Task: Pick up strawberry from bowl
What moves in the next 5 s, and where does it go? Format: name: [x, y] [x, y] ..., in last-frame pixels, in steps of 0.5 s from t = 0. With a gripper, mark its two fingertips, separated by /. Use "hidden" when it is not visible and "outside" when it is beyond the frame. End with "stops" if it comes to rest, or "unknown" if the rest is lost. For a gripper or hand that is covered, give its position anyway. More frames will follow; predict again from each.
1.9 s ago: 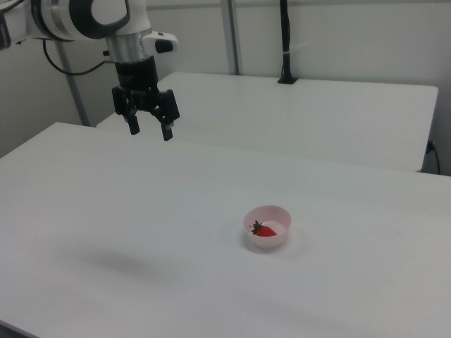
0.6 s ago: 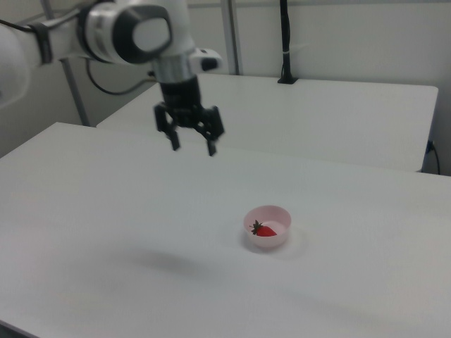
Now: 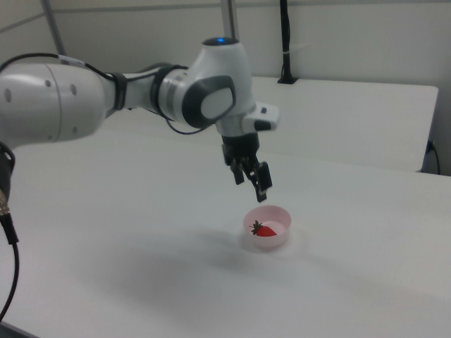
red strawberry: [264, 232] [264, 232] [265, 231] [266, 230] [265, 231] [265, 231] [265, 231] [266, 230] [268, 229] [271, 227] [274, 225]
gripper: [262, 200]/[242, 185] [260, 225]/[256, 205] [266, 237]/[264, 218] [265, 236]/[264, 219] [266, 232]/[265, 215] [263, 230]/[263, 213] [268, 232]/[267, 214] [267, 234]/[266, 216] [265, 240]/[265, 222] [266, 234]/[265, 223] [267, 232]/[266, 219]

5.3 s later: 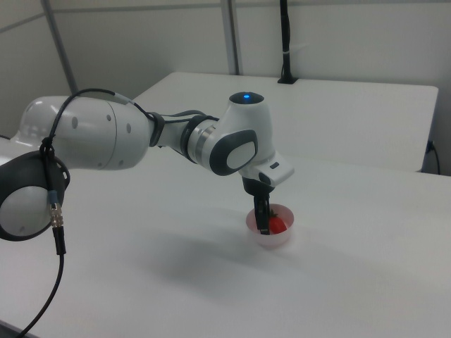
red strawberry: [276, 224] [277, 227] [278, 229] [278, 229] [278, 229] [277, 229] [277, 229] [276, 229] [274, 229] [273, 229] [266, 217]
gripper: [267, 235]/[267, 215] [271, 241]/[276, 221] [270, 242]/[274, 221] [266, 231]/[257, 213] [279, 222]/[256, 212] [284, 226]/[257, 225] [283, 235]/[257, 234] [288, 228]/[260, 228] [289, 233]/[261, 233] [284, 236]/[267, 236] [285, 229]/[270, 229]

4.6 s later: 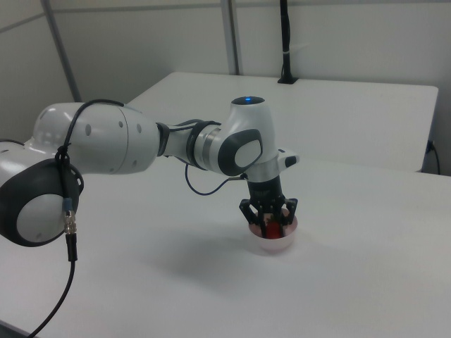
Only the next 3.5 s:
red strawberry: [273, 229] [265, 215] [264, 210] [289, 236] [314, 263] [337, 284] [358, 286] [364, 287]
gripper: [283, 236]/[267, 236] [286, 225]/[270, 225] [260, 206]/[245, 205] [270, 212]/[254, 210] [322, 250]/[303, 248] [349, 275]/[318, 272] [316, 212]/[276, 210] [218, 155]/[190, 153]

